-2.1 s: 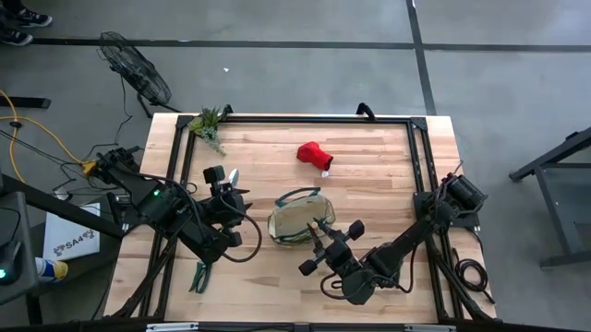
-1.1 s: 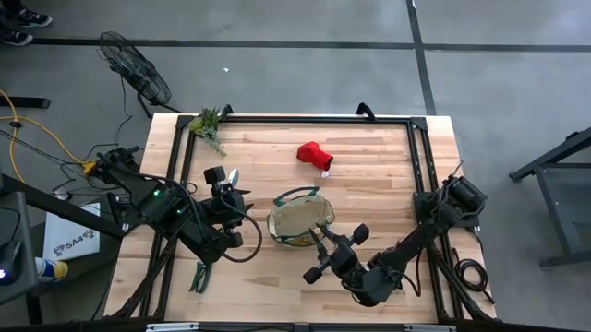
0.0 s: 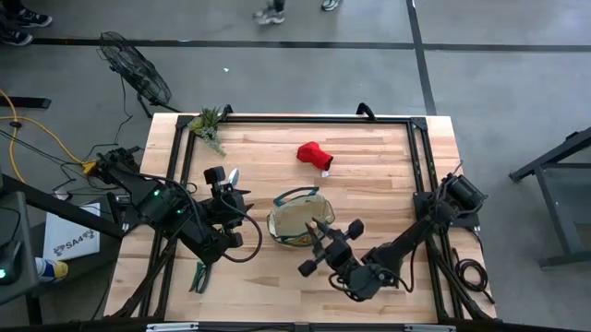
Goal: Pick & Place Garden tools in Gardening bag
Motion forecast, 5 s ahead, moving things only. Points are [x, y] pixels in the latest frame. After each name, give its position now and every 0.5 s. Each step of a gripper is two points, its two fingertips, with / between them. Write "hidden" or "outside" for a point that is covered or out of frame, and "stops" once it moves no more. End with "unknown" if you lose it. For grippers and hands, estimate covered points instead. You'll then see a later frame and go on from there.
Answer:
robot's right gripper: [307, 222]/[311, 219] [307, 223]/[311, 220] [306, 222]/[310, 219] [303, 220]/[307, 217] [303, 218]/[306, 215] [301, 217]/[309, 209] [301, 216]/[307, 211] [298, 218]/[303, 213] [293, 219]/[303, 208] [293, 222]/[303, 211] [295, 219]/[300, 214]

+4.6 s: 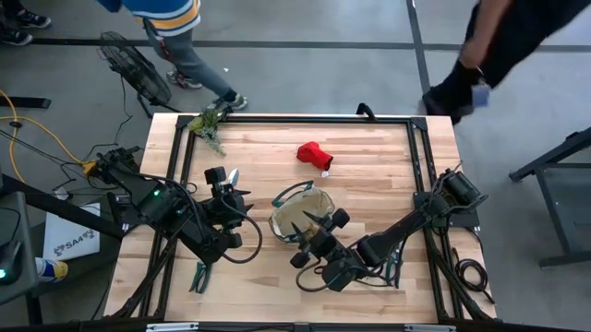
robot's right gripper: [293, 221]/[302, 211] [296, 218]/[299, 215] [298, 218]/[302, 215] [298, 217]/[302, 213] [321, 212]/[321, 212] [324, 228]/[324, 228] [324, 228]/[324, 228] [323, 222]/[323, 222] [319, 222]/[319, 222] [324, 208]/[324, 208] [359, 205]/[359, 205]

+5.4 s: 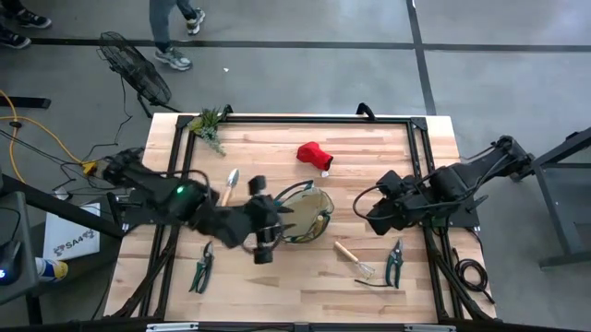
green-handled garden snips: [202, 268] [202, 268] [202, 268] [202, 268] [202, 268] hidden hidden hidden [204, 263] [207, 258] [211, 251]
robot's left gripper: [295, 210]/[296, 222] [324, 211]/[324, 222] [312, 205]/[315, 214] [263, 215]/[267, 221] [214, 251]/[221, 254] [204, 277]/[212, 280] [201, 284]/[210, 286] [200, 286]/[209, 288] [198, 288]/[206, 290] [201, 287]/[209, 290] [204, 287]/[206, 288]
robot's right gripper: [376, 205]/[376, 205] [391, 196]/[391, 196] [399, 192]/[399, 192] stops

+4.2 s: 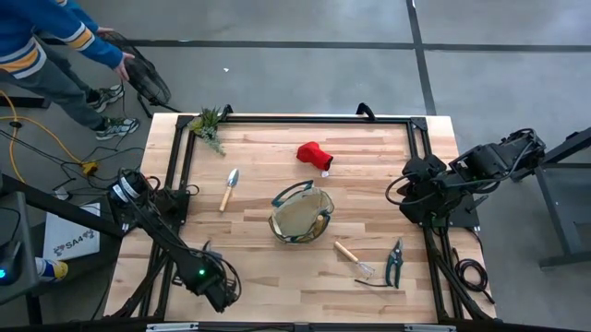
green-handled garden snips: [204, 263] [209, 256] [213, 248] [222, 237] [250, 210] [279, 189] [313, 179] [347, 168] [368, 158] [371, 149] [373, 140]
robot's left gripper: [201, 288]/[209, 291] [203, 288]/[208, 289] [203, 286]/[205, 287] [203, 258]/[204, 260] [236, 236]/[237, 239] [271, 204]/[272, 207] [317, 193]/[318, 196] [351, 190]/[351, 192] [371, 178]/[371, 180] [379, 171]/[379, 171] [378, 156]/[377, 156]
robot's right gripper: [398, 191]/[398, 191] [398, 191]/[398, 191] [398, 191]/[398, 191] [396, 192]/[396, 192] [386, 195]/[386, 195] [364, 194]/[365, 191] [358, 195]/[360, 190] [376, 200]/[377, 196] [395, 199]/[396, 195] [396, 187]/[397, 182] [393, 164]/[394, 159]

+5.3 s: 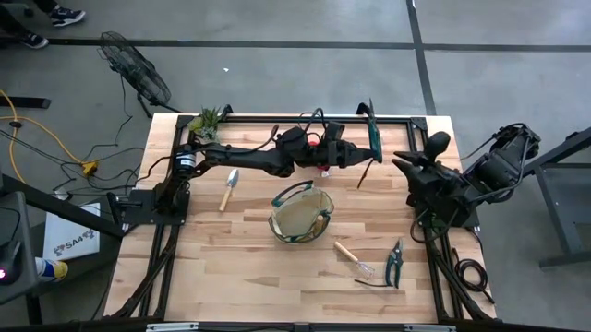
green-handled garden snips: [374, 135] [375, 140] [376, 146] [377, 149] [377, 152] [378, 155] [378, 158] [383, 164] [390, 172] [375, 178] [372, 174]
robot's left gripper: [378, 152]/[377, 152] [378, 152]/[378, 151] [379, 162]/[379, 162] [379, 168]/[379, 167] [379, 169]/[379, 168] [380, 170]/[378, 169] [378, 175]/[376, 176] [372, 169]/[370, 172] [332, 145]/[335, 152] [290, 150]/[293, 159] [292, 176]/[295, 184]
robot's right gripper: [393, 158]/[394, 152] [392, 161]/[393, 151] [382, 165]/[381, 156] [375, 166]/[372, 159] [374, 163]/[374, 160] [374, 165]/[373, 163] [374, 167]/[373, 165] [380, 167]/[380, 164] [386, 181]/[385, 178] [372, 189]/[371, 187] [369, 184]/[368, 181]

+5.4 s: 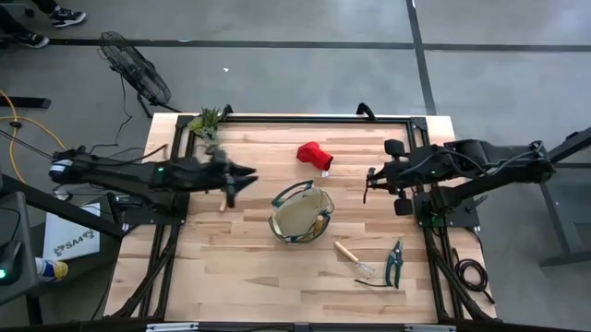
green-handled garden snips: [370, 175] [360, 177] [356, 180] [352, 182] [348, 185] [342, 186] [337, 186] [332, 187] [328, 189] stops
robot's left gripper: [256, 171]/[258, 177] [228, 169]/[229, 174] [230, 175]/[231, 181] [236, 182]/[237, 187] stops
robot's right gripper: [367, 185]/[366, 183] [357, 187]/[357, 184] [352, 183]/[352, 181] [352, 187]/[352, 184] [347, 194]/[346, 192] [341, 194]/[339, 192] [334, 192]/[333, 190] [332, 194]/[330, 192] [329, 196]/[327, 194] stops

